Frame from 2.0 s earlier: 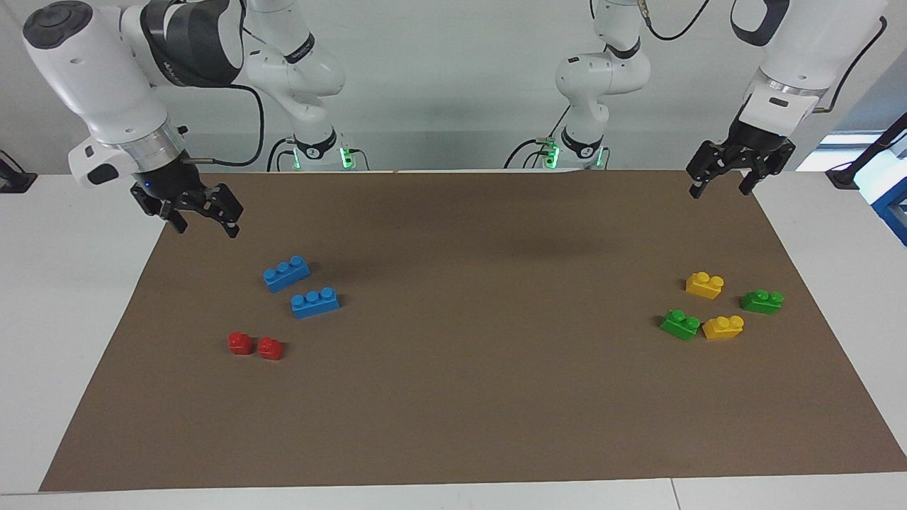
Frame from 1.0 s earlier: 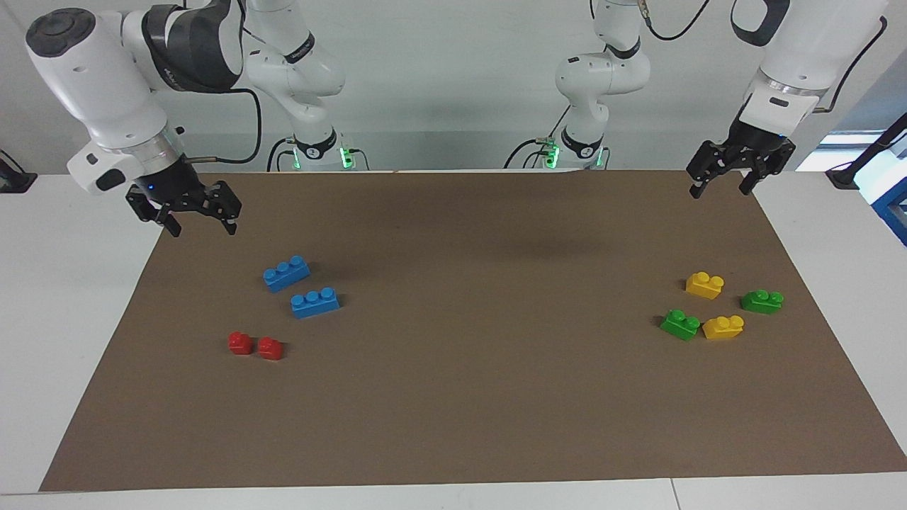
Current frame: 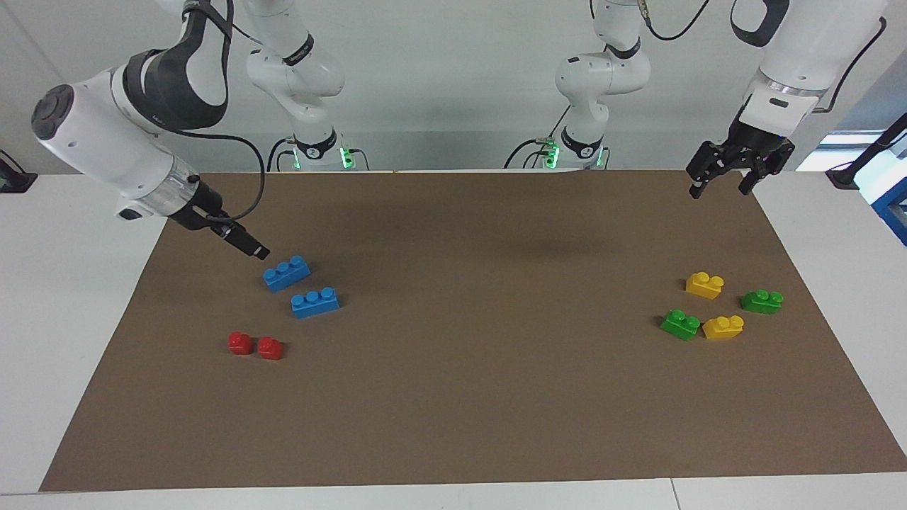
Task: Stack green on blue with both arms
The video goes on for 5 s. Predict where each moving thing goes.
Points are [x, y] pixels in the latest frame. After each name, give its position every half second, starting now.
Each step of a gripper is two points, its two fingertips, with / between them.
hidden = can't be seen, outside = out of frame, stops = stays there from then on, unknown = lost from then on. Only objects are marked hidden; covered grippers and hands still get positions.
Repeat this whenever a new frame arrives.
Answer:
blue toy brick: [315, 302] [315, 302] [315, 302] [315, 302] [315, 302] [315, 302] [315, 302] [317, 298] [328, 299] [395, 298] [453, 293]
green toy brick: [680, 324] [680, 324] [680, 324] [680, 324] [680, 324] [680, 324] [680, 324] [680, 324] [679, 324] [680, 320] [674, 303]
robot's left gripper: [698, 195]/[743, 191] [686, 224]/[718, 209] [678, 268]/[694, 245] [674, 305]/[685, 279] [686, 322]/[694, 296] [697, 332]/[703, 303] [698, 337]/[702, 308] [695, 344]/[697, 314] [691, 341]/[692, 325] [689, 338]/[691, 328] [696, 309]/[697, 297]
robot's right gripper: [242, 234]/[265, 255] [265, 252]/[268, 287] [279, 277]/[280, 313] [291, 280]/[294, 315] [295, 281]/[300, 314] [297, 285]/[300, 318] [298, 287]/[303, 318] [307, 298]/[310, 310] [317, 301]/[319, 312] [382, 298]/[383, 311] [455, 288]/[454, 301]

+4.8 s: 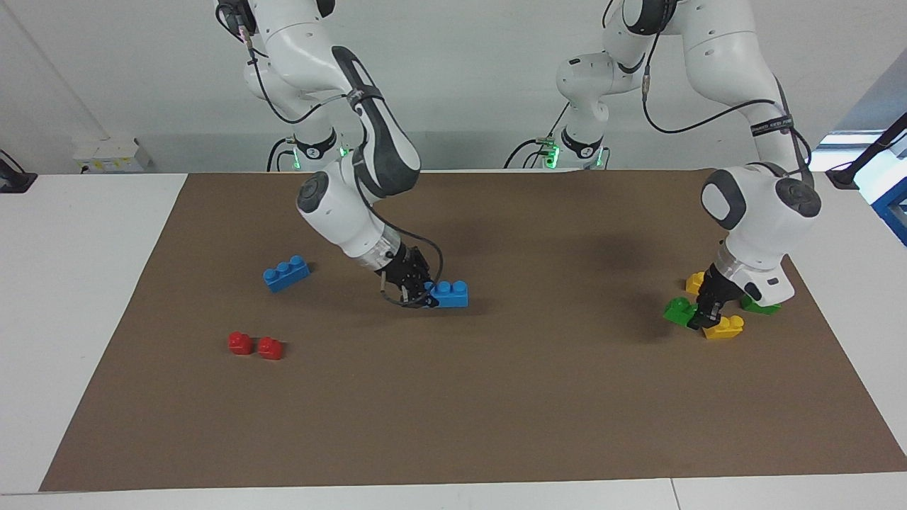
blue toy brick: [446, 295] [465, 290] [472, 282] stops
green toy brick: [682, 312] [659, 286] [595, 269] [539, 256] [508, 247] [489, 246] [484, 255] [480, 265] stops
robot's left gripper: [694, 327]/[695, 316] [668, 292]/[666, 279] [597, 280]/[593, 267] [556, 267]/[551, 255] [522, 255]/[517, 244] [502, 254]/[498, 244] [495, 265]/[490, 255] [492, 272]/[488, 262] [487, 274]/[483, 264] [487, 276]/[483, 266] [492, 283]/[483, 258]
robot's right gripper: [434, 292]/[434, 305] [462, 287]/[461, 299] [463, 279]/[465, 290] [460, 276]/[462, 287] [458, 278]/[459, 289] [458, 278]/[459, 289] [458, 278]/[459, 289] [458, 278]/[459, 289] [458, 278]/[459, 289] [458, 278]/[459, 289] [452, 275]/[454, 300]

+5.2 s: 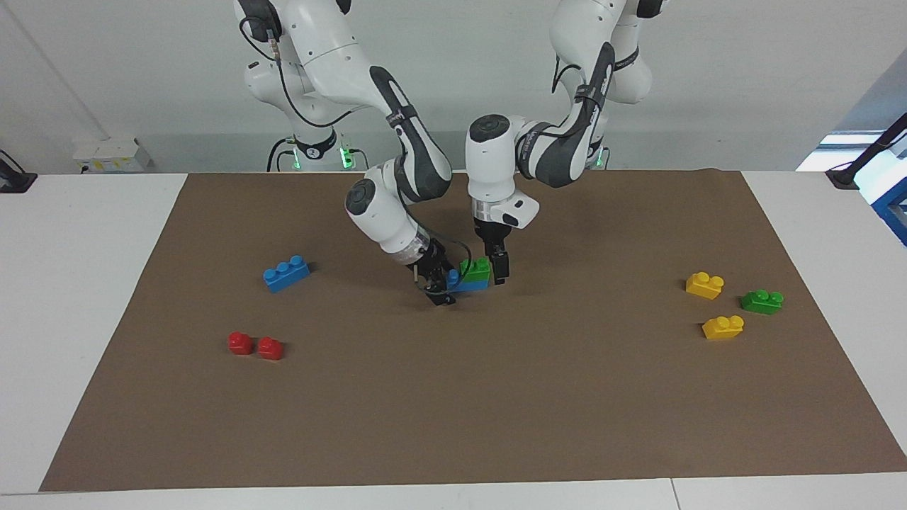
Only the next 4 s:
robot's left gripper: [498, 283]/[488, 257] [544, 283]/[533, 255] [595, 291]/[593, 261] [662, 280]/[677, 253] [680, 253]/[717, 238] [687, 211]/[732, 202] [698, 199]/[744, 192] [695, 197]/[740, 189] [689, 196]/[732, 189]
robot's right gripper: [451, 272]/[452, 302] [445, 276]/[445, 307] [402, 276]/[403, 309] [364, 265]/[372, 297] [327, 247]/[343, 274] [279, 215]/[307, 233] [206, 196]/[245, 205] [188, 183]/[236, 188] [207, 185]/[257, 187]

